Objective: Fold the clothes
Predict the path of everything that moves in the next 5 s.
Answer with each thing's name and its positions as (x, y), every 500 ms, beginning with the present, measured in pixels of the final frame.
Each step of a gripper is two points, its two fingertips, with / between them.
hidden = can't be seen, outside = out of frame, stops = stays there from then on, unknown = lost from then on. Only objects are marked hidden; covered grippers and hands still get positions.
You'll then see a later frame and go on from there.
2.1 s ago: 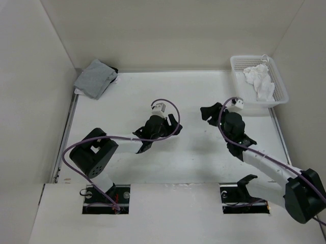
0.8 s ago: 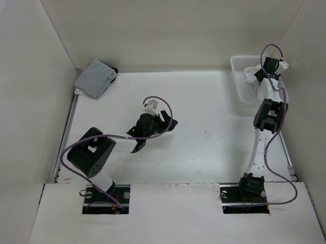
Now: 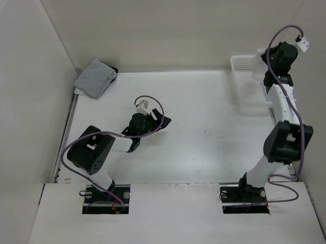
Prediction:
white tank top: (263, 69) (184, 124) (172, 143) (172, 143) (172, 143) (172, 143) (173, 143) (175, 144) (178, 146) (179, 147) (179, 144)
robot's left gripper: (162, 122)/(170, 119) (140, 110)/(147, 106) (130, 127)/(137, 123) (148, 142)/(156, 141) (150, 138)/(156, 136) (141, 136)/(146, 134) (141, 137)/(147, 134) (145, 138)/(151, 136) (147, 144)/(154, 142) (149, 154)/(156, 153) (152, 161)/(155, 160)
robot's right gripper: (268, 48)/(268, 48) (205, 74)/(208, 74) (188, 135)/(193, 136) (169, 174)/(174, 172) (155, 161)/(161, 158) (159, 163)/(164, 161) (160, 167)/(161, 166) (173, 153)/(173, 153) (198, 153)/(198, 153) (203, 153)/(203, 153) (202, 151)/(202, 151)

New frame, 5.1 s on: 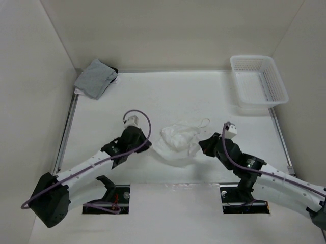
white tank top: (178, 142) (168, 78) (168, 116) (162, 121) (161, 121) (162, 121) (166, 126) (167, 130) (168, 127) (171, 116) (172, 108)
robot's left gripper: (150, 143)/(151, 142) (126, 66)/(127, 65) (135, 138)/(136, 137) (134, 139)/(135, 139) (132, 140)/(133, 139) (131, 140)/(132, 139) (129, 144)/(130, 143) (131, 134)/(132, 134) (133, 124)/(134, 124) (141, 91)/(142, 90) (140, 97)/(144, 93)
robot's right gripper: (200, 141)/(200, 141) (206, 73)/(206, 73) (196, 148)/(199, 149) (198, 151)/(203, 154) (195, 146)/(197, 147) (197, 144)/(197, 144) (197, 164)/(197, 164) (199, 148)/(199, 148) (203, 143)/(203, 143) (207, 103)/(207, 103) (203, 97)/(207, 101)

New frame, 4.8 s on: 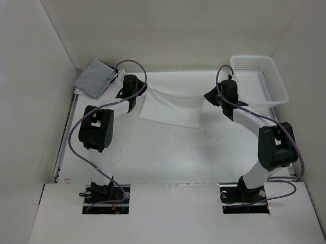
white tank top: (172, 108) (172, 109) (171, 109) (171, 110) (169, 122) (164, 144) (163, 143) (166, 135) (167, 139) (165, 143) (163, 145)
robot's left gripper: (145, 85)/(146, 84) (133, 111)/(136, 107) (139, 118)/(141, 116) (140, 117)/(140, 116) (135, 108)/(136, 107) (118, 123)/(119, 123) (129, 124)/(130, 123) (134, 111)/(135, 111) (133, 137)/(133, 136) (128, 140)/(129, 139) (124, 137)/(126, 135)
robot's right gripper: (206, 95)/(206, 95) (204, 114)/(204, 114) (199, 128)/(203, 131) (197, 127)/(197, 127) (203, 122)/(203, 122) (214, 141)/(214, 141) (199, 127)/(199, 127) (199, 118)/(199, 118) (202, 137)/(202, 137) (196, 156)/(196, 156) (193, 164)/(197, 165)

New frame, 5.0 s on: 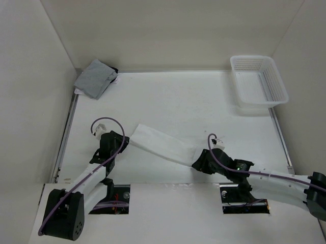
white tank top: (163, 145) (163, 145) (163, 145) (161, 144) (159, 142) stops
robot's left gripper: (125, 140)/(127, 137) (140, 133)/(144, 131) (143, 133)/(147, 131) (140, 129)/(143, 127) (135, 126)/(138, 124) (128, 124)/(131, 121) (153, 132)/(157, 131) (151, 128)/(154, 127) (147, 126)/(150, 123) (130, 125)/(139, 120) (115, 139)/(125, 132)
robot's right gripper: (192, 165)/(197, 166) (194, 156)/(199, 158) (193, 154)/(193, 154) (196, 142)/(196, 142) (164, 130)/(164, 130) (140, 135)/(149, 135) (166, 136)/(166, 136) (169, 133)/(169, 133) (173, 133)/(173, 133) (178, 117)/(183, 118) (197, 118)/(205, 121)

